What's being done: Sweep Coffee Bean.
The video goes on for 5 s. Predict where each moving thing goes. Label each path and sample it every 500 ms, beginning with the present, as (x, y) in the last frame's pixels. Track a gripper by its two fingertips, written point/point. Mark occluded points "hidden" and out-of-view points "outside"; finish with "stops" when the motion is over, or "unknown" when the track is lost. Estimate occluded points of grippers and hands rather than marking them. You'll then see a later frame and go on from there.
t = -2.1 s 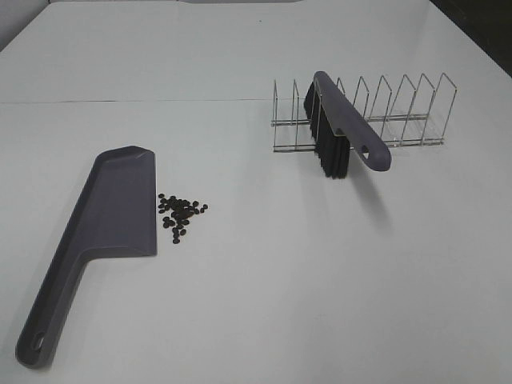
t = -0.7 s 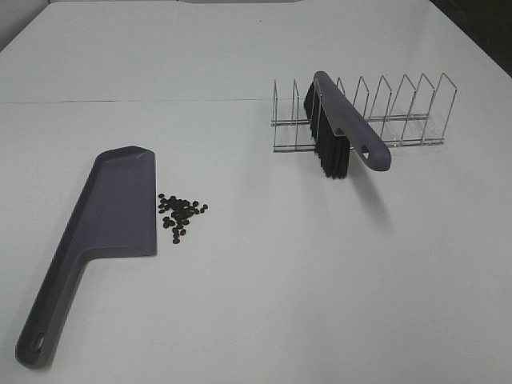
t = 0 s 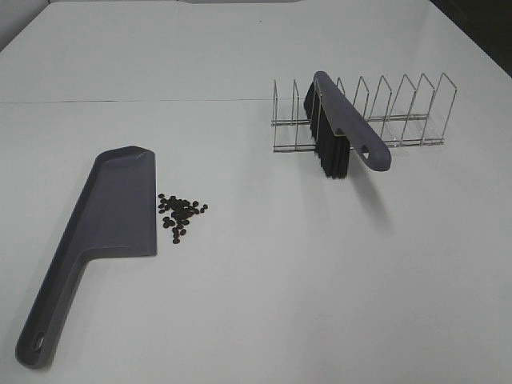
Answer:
left gripper: outside outside outside outside outside outside outside (2, 274)/(75, 262) (7, 279)/(83, 268) (11, 285)/(92, 273) (19, 286)/(92, 276)

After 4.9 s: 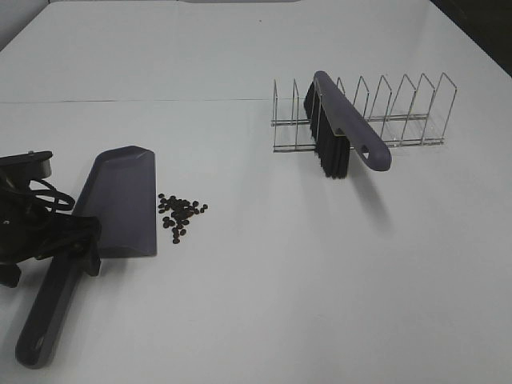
gray dustpan: (96, 234) (94, 234) (91, 233) (88, 233) (79, 232) (70, 221) (70, 220) (71, 219) (69, 223) (68, 227) (67, 229)
left gripper: (14, 286)/(95, 275) (32, 286)/(81, 280) (44, 285)/(74, 282) (39, 287)/(69, 285) (20, 285)/(52, 286) (5, 273)/(37, 276) (2, 272)/(33, 274) (3, 270)/(34, 273) (1, 275)/(32, 277) (0, 279)/(30, 282) (0, 281)/(30, 284)
right gripper: outside outside outside outside outside outside outside outside outside (321, 74)/(382, 68) (312, 95)/(364, 91)

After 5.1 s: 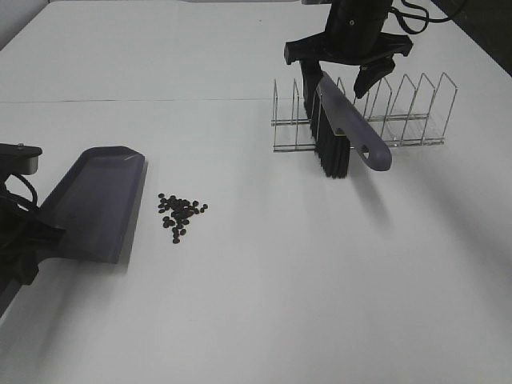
gray dustpan: (67, 230) (67, 230) (67, 230) (67, 231) (67, 231) (65, 235) (62, 238) (56, 238) (52, 234) (51, 239) (46, 243)
gray hand brush with black bristles: (342, 127) (342, 127) (342, 127) (344, 117) (348, 102) (365, 37) (405, 33) (435, 111) (430, 172) (384, 201) (322, 190)
left gripper: (0, 282)/(30, 285) (0, 282)/(30, 285) (0, 282)/(30, 285) (0, 282)/(30, 285) (0, 282)/(30, 285) (0, 286)/(27, 289) (0, 289)/(22, 293) (0, 285)/(12, 290) (0, 279)/(6, 284) (0, 286)/(6, 292) (0, 291)/(0, 298)
right gripper: (309, 102)/(358, 98) (313, 118)/(358, 115) (320, 125)/(354, 122) (327, 118)/(356, 114) (335, 106)/(360, 102) (352, 42)/(379, 37) (390, 37)/(421, 31) (426, 116)/(459, 107) (419, 181)/(449, 172) (367, 211)/(393, 202) (306, 199)/(331, 192)

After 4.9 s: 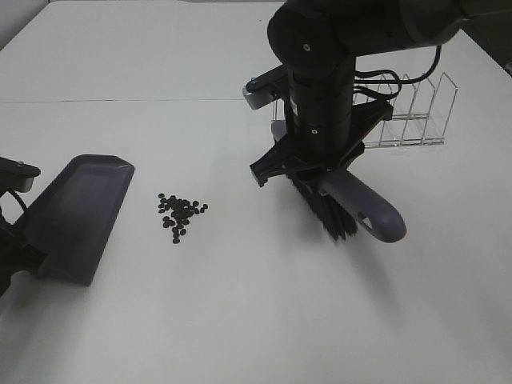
gray dustpan: (46, 242) (47, 243) (53, 244) (61, 241) (75, 243) (78, 242) (79, 242) (80, 246) stops
gray hand brush with black bristles: (330, 188) (300, 194) (292, 193) (290, 191) (283, 191) (270, 192) (243, 202) (209, 230) (166, 230) (128, 228) (145, 185)
left gripper: (0, 291)/(0, 298) (0, 292)/(0, 299) (0, 294)/(5, 301) (0, 290)/(14, 296) (1, 291)/(29, 297) (5, 288)/(33, 294) (6, 289)/(34, 295) (7, 297)/(35, 302) stops
right gripper: (315, 197)/(339, 190) (283, 205)/(308, 198) (274, 204)/(300, 198) (272, 203)/(298, 196) (267, 204)/(292, 196) (255, 207)/(278, 197) (227, 215)/(251, 206) (185, 238)/(211, 228) (144, 239)/(171, 229) (108, 237)/(136, 227) (132, 199)/(159, 187)

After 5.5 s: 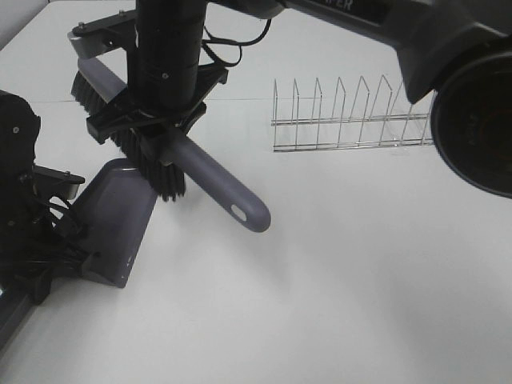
gray dustpan: (82, 246) (84, 245) (89, 242) (95, 239) (103, 234) (107, 230) (109, 230) stops
gray hand brush with black bristles: (162, 146) (240, 70) (359, 118) (406, 153) (430, 149) (417, 200) (381, 169) (374, 150) (368, 130) stops
dark coffee beans: (78, 238) (80, 238) (84, 238) (90, 236) (100, 234) (104, 232) stops
left gripper: (10, 299)/(38, 304) (14, 300)/(43, 305) (22, 299)/(51, 303) (32, 295)/(62, 298) (50, 287)/(81, 288) (55, 282)/(86, 283) (57, 281)/(87, 282) (57, 281)/(88, 281) stops
right gripper: (154, 162)/(181, 150) (223, 81)/(253, 70) (338, 136)/(370, 122) (385, 170)/(418, 157) (416, 163)/(450, 154) (398, 203)/(427, 196) (367, 173)/(392, 168) (362, 152)/(387, 148) (357, 132)/(381, 127) (351, 130)/(379, 126) (339, 115)/(391, 114)

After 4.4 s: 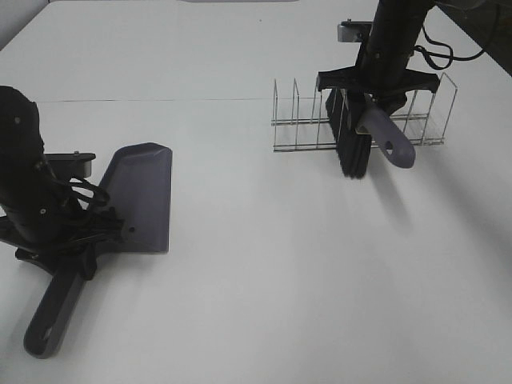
left gripper: (58, 279)/(88, 280) (59, 278)/(90, 279) (61, 275)/(95, 276) (57, 258)/(103, 258) (29, 198)/(79, 192) outside outside outside outside outside outside
right gripper: (354, 133)/(377, 129) (342, 118)/(389, 117) (338, 88)/(402, 89) (344, 44)/(413, 45) (346, 23)/(416, 26) outside outside (510, 157)/(510, 152) outside outside outside

